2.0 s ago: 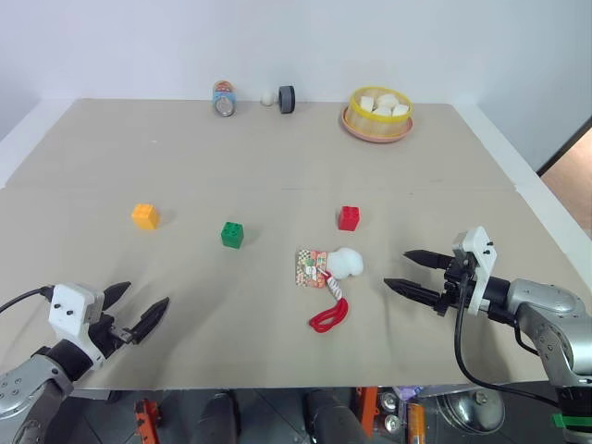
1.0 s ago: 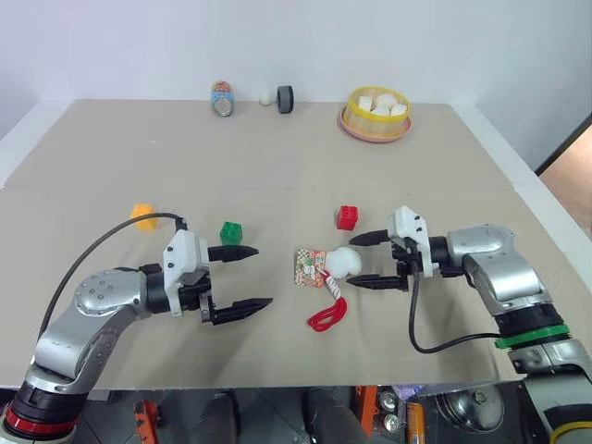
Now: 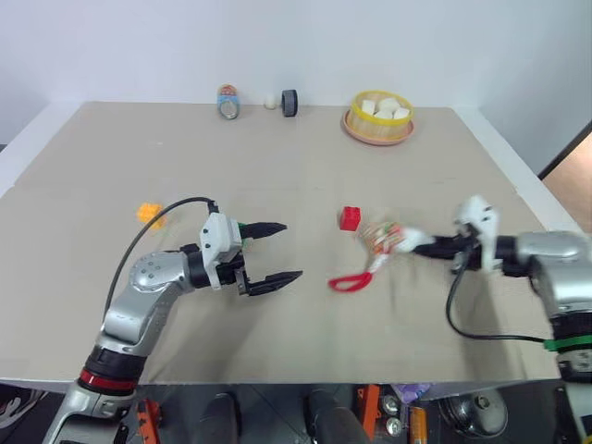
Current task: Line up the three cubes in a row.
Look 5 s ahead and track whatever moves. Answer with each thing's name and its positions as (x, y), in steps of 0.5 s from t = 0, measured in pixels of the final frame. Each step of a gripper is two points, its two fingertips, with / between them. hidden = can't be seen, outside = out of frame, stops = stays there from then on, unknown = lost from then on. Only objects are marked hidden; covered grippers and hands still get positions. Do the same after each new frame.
white plush keychain with tag and red strap: (385, 249) (408, 229) (431, 210) (442, 202) (441, 202) (435, 200) (427, 197) (428, 198) (430, 198) (433, 199) (435, 200)
red cube: (350, 218) (348, 218) (346, 218) (347, 218) (345, 216) (340, 215) (333, 214) (334, 215) (333, 214) (329, 223) (325, 246)
green cube: (236, 234) (234, 234) (232, 235) (233, 234) (231, 233) (227, 233) stops
yellow cube: (151, 216) (148, 217) (146, 218) (148, 217) (147, 218) (142, 219) stops
left gripper: (287, 227)/(303, 272) (291, 230)/(307, 275) (296, 234)/(310, 279) (283, 240)/(299, 284) (281, 240)/(298, 282) (281, 241)/(300, 283) (282, 242)/(302, 284) (274, 237)/(296, 275) (261, 227)/(287, 260) (254, 228)/(280, 263) (240, 240)/(265, 279)
right gripper: (413, 241)/(410, 249) (426, 220)/(421, 225) (439, 198)/(433, 202) (416, 216)/(385, 237) (372, 234)/(343, 250) (357, 225)/(327, 239) (347, 218)/(318, 231) (346, 213)/(315, 226) (343, 213)/(317, 224) (337, 221)/(319, 232) (331, 242)/(316, 258)

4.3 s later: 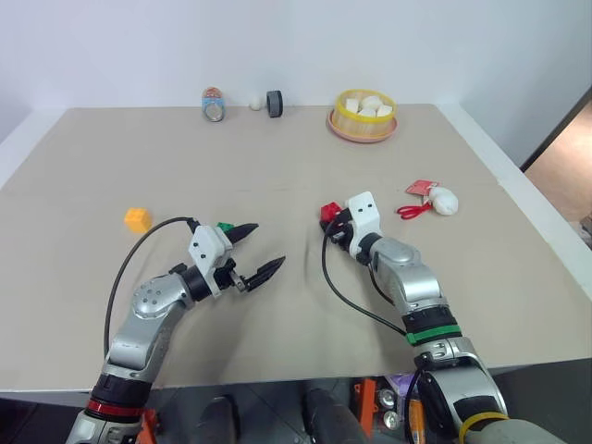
white plush keychain with tag and red strap: (432, 199) (434, 200) (437, 200) (438, 201) (438, 201) (444, 203) stops
red cube: (331, 214) (327, 237) (323, 260) (320, 279) (326, 281) stops
green cube: (225, 234) (225, 234) (225, 235) (226, 235) (226, 235) (230, 235) (229, 235) (231, 235) (232, 235) (235, 240) (243, 253)
left gripper: (259, 224)/(286, 256) (246, 235)/(271, 272) (233, 247)/(255, 289) (221, 255)/(243, 301) (219, 253)/(240, 299) (220, 250)/(241, 296) (188, 249)/(218, 278) (198, 243)/(231, 267) (209, 238)/(244, 255) (219, 238)/(251, 253) (230, 250)/(253, 267)
right gripper: (339, 213)/(320, 222) (334, 234)/(317, 247) (328, 254)/(314, 273) (323, 271)/(312, 294) (326, 268)/(315, 298) (327, 264)/(332, 303) (388, 199)/(378, 233) (366, 198)/(355, 233) (343, 198)/(332, 233) (337, 205)/(327, 241) (344, 218)/(336, 257)

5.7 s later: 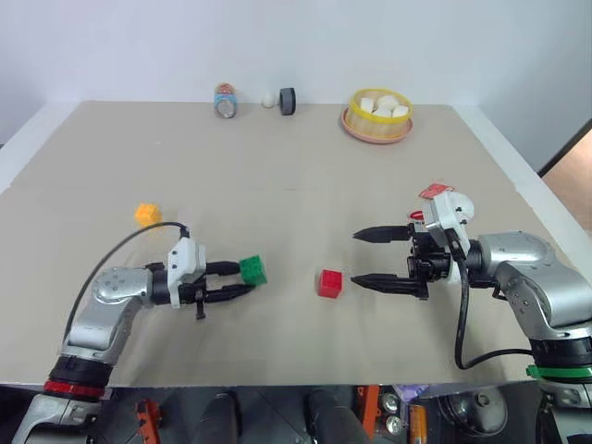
green cube: (253, 271) (266, 279) (273, 285) (276, 277) (278, 279) (267, 281) (271, 278) stops
left gripper: (246, 267)/(256, 286) (260, 274)/(267, 294) (269, 279)/(273, 299) (272, 271)/(276, 290) (274, 274)/(277, 293) (264, 275)/(266, 294) (267, 273)/(270, 291) (270, 272)/(273, 291) (274, 258)/(274, 296) (212, 259)/(219, 297) (169, 257)/(202, 273)
right gripper: (352, 236)/(350, 278) (357, 238)/(354, 283) (364, 242)/(361, 288) (360, 241)/(357, 284) (359, 238)/(355, 280) (358, 235)/(354, 277) (358, 235)/(354, 277) (357, 235)/(353, 277) (356, 230)/(352, 273) (352, 216)/(345, 256) (302, 201)/(293, 242)

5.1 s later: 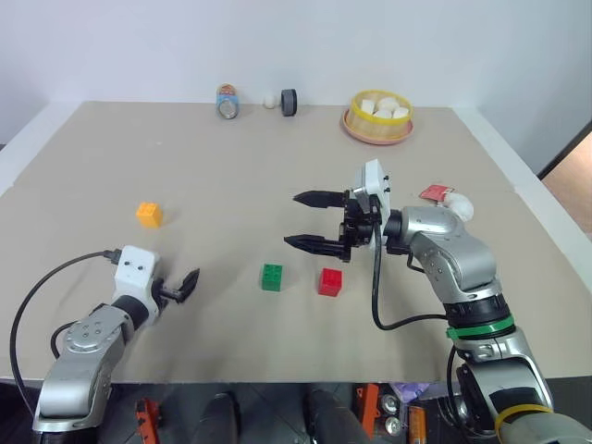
yellow cube: (150, 215) (150, 215) (155, 214) (167, 213) (192, 231) (222, 277) (216, 279) (212, 280) (221, 269) (228, 273) (221, 273)
left gripper: (161, 257)/(199, 268) (116, 233)/(158, 240) (139, 219)/(176, 223) (156, 215)/(184, 218) (182, 230)/(202, 239) (217, 272)/(231, 291) (212, 272)/(225, 294) (208, 272)/(220, 295) (217, 261)/(229, 283) (224, 264)/(234, 287) (218, 265)/(229, 288)
right gripper: (292, 198)/(283, 239) (287, 191)/(277, 233) (289, 192)/(279, 234) (292, 192)/(281, 234) (303, 195)/(293, 238) (327, 205)/(319, 250) (335, 213)/(329, 258) (342, 218)/(336, 263) (343, 217)/(336, 262) stops

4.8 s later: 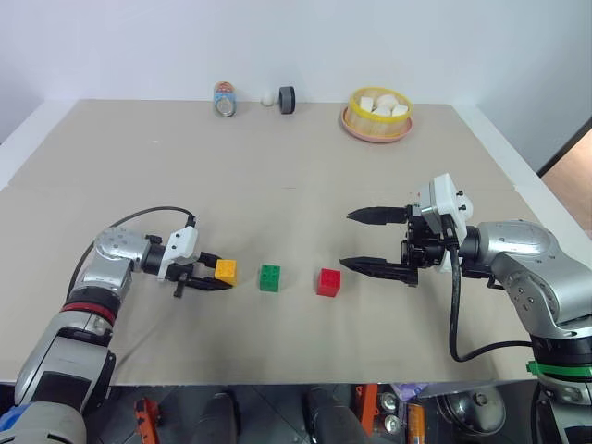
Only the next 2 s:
yellow cube: (226, 272) (215, 276) stops
left gripper: (222, 264)/(233, 287) (212, 267)/(222, 290) (220, 264)/(221, 295) (205, 264)/(202, 302) (184, 257)/(183, 298)

